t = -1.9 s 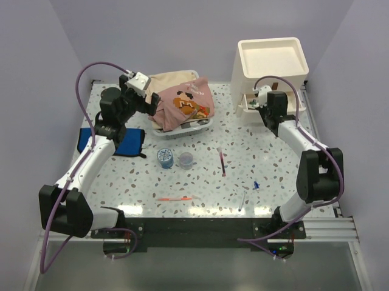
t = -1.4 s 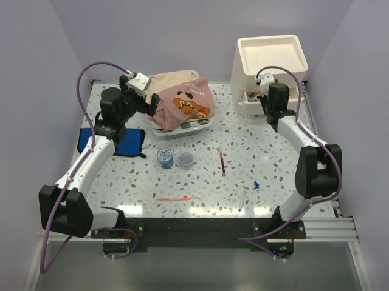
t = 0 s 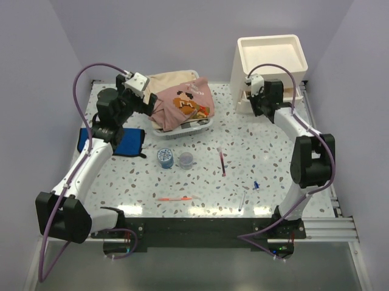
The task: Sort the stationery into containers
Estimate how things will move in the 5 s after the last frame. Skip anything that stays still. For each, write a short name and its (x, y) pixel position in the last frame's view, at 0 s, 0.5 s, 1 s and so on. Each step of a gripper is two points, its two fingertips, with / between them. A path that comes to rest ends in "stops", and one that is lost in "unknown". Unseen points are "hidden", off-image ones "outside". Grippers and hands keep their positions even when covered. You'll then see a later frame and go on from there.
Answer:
robot's left gripper: (136, 85)/(157, 97) (136, 85)/(157, 97) (137, 86)/(157, 98) (137, 86)/(157, 98) (138, 83)/(158, 95) (139, 89)/(159, 100) (139, 90)/(159, 101) (139, 90)/(159, 101) (140, 89)/(160, 100) (139, 89)/(159, 100) (141, 95)/(159, 111)
robot's right gripper: (254, 107)/(254, 107) (254, 104)/(255, 104) (264, 91)/(264, 91) (264, 92)/(265, 92) (268, 88)/(283, 88) (267, 85)/(281, 87) (268, 79)/(280, 81) (271, 81)/(271, 81) (276, 94)/(276, 94) (270, 94)/(282, 96) (260, 117)/(273, 114)

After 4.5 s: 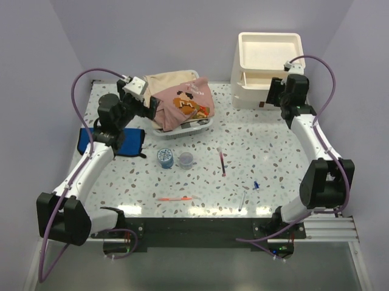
robot's left gripper: (139, 89)/(159, 100) (141, 96)/(159, 113) (151, 141)/(154, 165) (155, 153)/(157, 175) (151, 140)/(158, 162) (147, 137)/(156, 158) (147, 134)/(156, 155) (145, 131)/(156, 152) (145, 127)/(156, 148) (151, 120)/(162, 140) (151, 119)/(162, 140)
robot's right gripper: (269, 95)/(282, 96) (258, 119)/(271, 116) (255, 146)/(264, 136) (235, 153)/(244, 144) (223, 147)/(235, 145) (214, 145)/(225, 143) (215, 152)/(224, 150) (219, 152)/(220, 152) (228, 133)/(228, 133) (249, 80)/(250, 80) (248, 60)/(248, 59)

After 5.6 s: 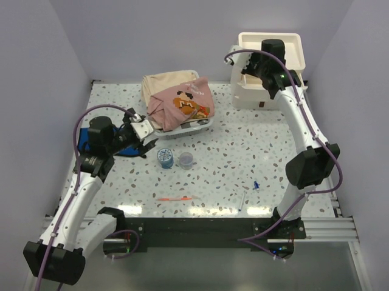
orange pen: (175, 199) (175, 199) (175, 199) (175, 199) (175, 199) (175, 199) (175, 199) (175, 198) (175, 197) (177, 190) (183, 178)
robot's left gripper: (146, 117)/(158, 138) (146, 116)/(159, 136) (148, 113)/(160, 133) (182, 139)/(187, 162) (177, 170)/(179, 187) (172, 184)/(170, 200) (175, 188)/(174, 201) (176, 190)/(176, 202) (175, 193)/(175, 200) (175, 199)/(175, 200) (182, 174)/(182, 174)
robot's right gripper: (258, 62)/(258, 61) (256, 76)/(256, 75) (257, 81)/(262, 72) (268, 117)/(279, 105) (255, 154)/(261, 142) (245, 156)/(250, 143) (242, 155)/(247, 143) (241, 153)/(246, 142) (240, 153)/(245, 141) (242, 157)/(246, 146) (243, 163)/(245, 148)

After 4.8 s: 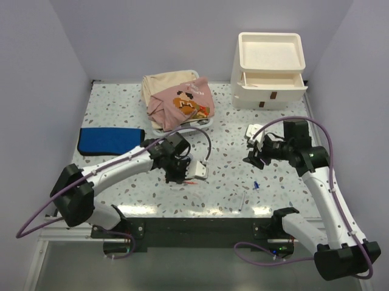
orange pen: (181, 181) (187, 172) (196, 159) (196, 155) (194, 151) hidden hidden hidden hidden hidden (171, 147)
robot's left gripper: (182, 182)/(182, 183) (188, 172)/(188, 172) (198, 159)/(198, 159) (198, 154)/(198, 155) (197, 150)/(197, 150) (198, 150)/(198, 150) (197, 149)/(197, 149) (195, 151)/(196, 152) (196, 152)/(196, 152) (193, 152)/(194, 152) (165, 152)/(165, 153)
robot's right gripper: (243, 159)/(247, 146) (238, 167)/(236, 152) (216, 168)/(211, 155) (204, 158)/(200, 147) (203, 155)/(200, 147) (199, 151)/(198, 148) (199, 151)/(197, 147) (198, 150)/(198, 148) (198, 149)/(197, 148) (212, 148)/(212, 132) (206, 175)/(208, 168)

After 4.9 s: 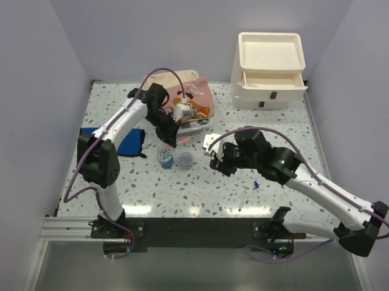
orange pen: (176, 143) (154, 157) (147, 159) (147, 158) (147, 158) (146, 157) (144, 154) (147, 150) (161, 145) (172, 151) (177, 156)
robot's left gripper: (176, 146)/(176, 147) (151, 161)/(152, 163) (147, 157)/(148, 159) (147, 159)/(147, 160) (146, 157)/(147, 159) (146, 157)/(147, 159) (146, 154)/(146, 155) (146, 154)/(146, 156) (161, 146)/(161, 148) (175, 154)/(175, 155) (178, 158)/(178, 160)
robot's right gripper: (211, 167)/(213, 157) (196, 195)/(198, 188) (191, 199)/(194, 193) (193, 199)/(195, 192) (192, 198)/(195, 192) (193, 197)/(195, 193) (192, 197)/(193, 195) (195, 195)/(195, 194) (202, 167)/(202, 167) (208, 149)/(208, 148) (197, 144)/(197, 144)

